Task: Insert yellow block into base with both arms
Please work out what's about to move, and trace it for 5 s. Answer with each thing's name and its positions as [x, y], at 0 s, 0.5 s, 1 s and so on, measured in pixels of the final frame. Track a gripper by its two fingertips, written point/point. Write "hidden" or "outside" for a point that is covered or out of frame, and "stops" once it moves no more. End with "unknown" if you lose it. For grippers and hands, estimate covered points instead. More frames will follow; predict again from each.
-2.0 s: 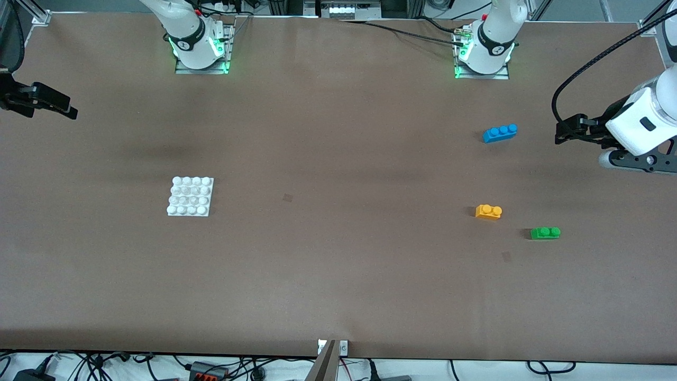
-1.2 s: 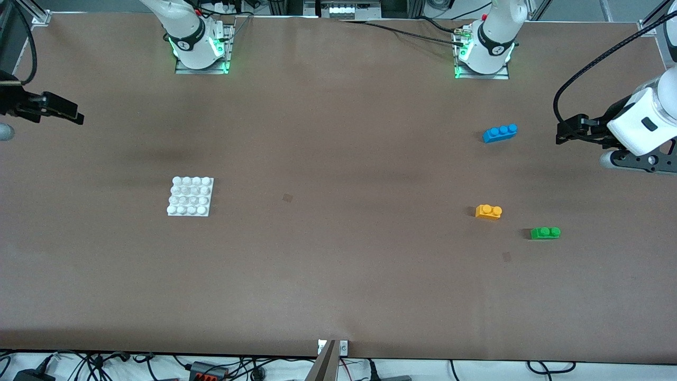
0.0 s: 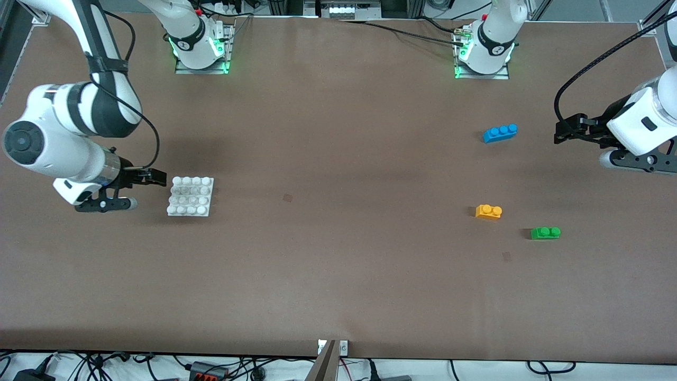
white studded base: [190, 197] [190, 197] [190, 197] [190, 197] [190, 197] [190, 197] [191, 197] [191, 197] [191, 197] [208, 197] [228, 197]
robot's left gripper: [556, 140]/[598, 144] [555, 139]/[597, 143] [555, 137]/[597, 142] [547, 165]/[586, 169] [511, 195]/[543, 197] [484, 206]/[513, 208] [480, 210]/[508, 213] stops
robot's right gripper: [131, 185]/[163, 183] [153, 190]/[181, 189] [160, 196]/[187, 195] [161, 200]/[188, 200] [162, 201]/[188, 201] [162, 200]/[189, 200] [165, 198]/[192, 198] [169, 198]/[193, 198] [170, 198]/[192, 198] [172, 198]/[192, 198] [189, 199]/[209, 198]

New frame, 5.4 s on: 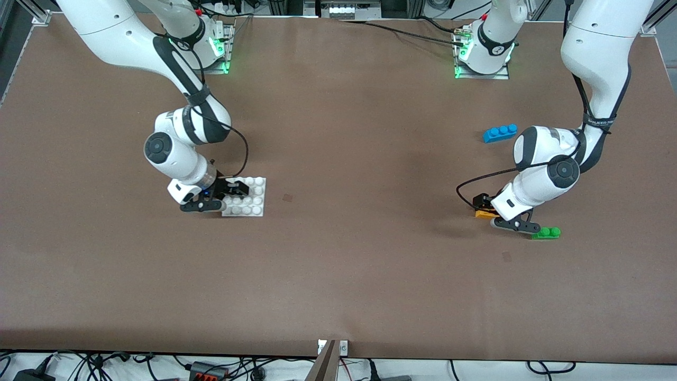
white studded base: [243, 197] [289, 196] [320, 194] [326, 193] [332, 192] stops
yellow block: [488, 212] [488, 212] [487, 211] [485, 209] [483, 208] [451, 188] [387, 174] hidden hidden hidden [333, 180]
robot's left gripper: [477, 209]/[504, 213] [477, 209]/[503, 213] [479, 210]/[499, 213] [479, 210]/[498, 213] [476, 206]/[495, 209] [445, 187]/[466, 190] [379, 170]/[400, 172] [335, 169]/[356, 169] [322, 175]/[342, 175] [323, 183]/[343, 184] [322, 183]/[342, 184]
robot's right gripper: [224, 198]/[243, 197] [266, 199]/[284, 198] [308, 195]/[326, 192] [311, 195]/[331, 192] [293, 190]/[320, 186] [212, 178]/[245, 177] [130, 157]/[168, 155] [73, 145]/[113, 141] [66, 146]/[106, 140] [62, 142]/[103, 137] [59, 143]/[101, 138]

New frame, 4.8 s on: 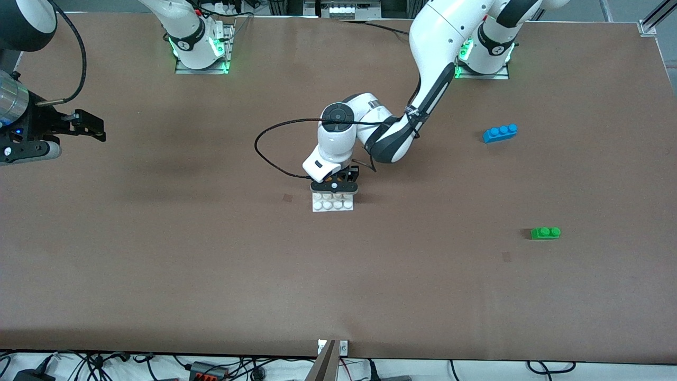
robot's right gripper: [60, 143]/[102, 138] [57, 144]/[99, 139] [43, 138]/[88, 134] stops

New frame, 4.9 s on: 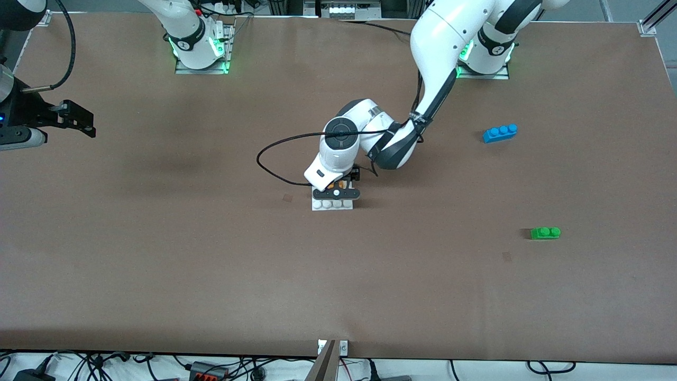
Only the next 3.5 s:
robot's left gripper: [319, 181]/[345, 181] [336, 186]/[367, 185] [395, 184]/[426, 185] [486, 187]/[518, 183] [545, 143]/[583, 139] [551, 134]/[590, 129] [556, 137]/[596, 132] [550, 136]/[591, 132]
robot's right gripper: [48, 139]/[92, 134] [50, 139]/[92, 135] [31, 136]/[75, 133] [36, 131]/[76, 134] [37, 119]/[78, 121] stops

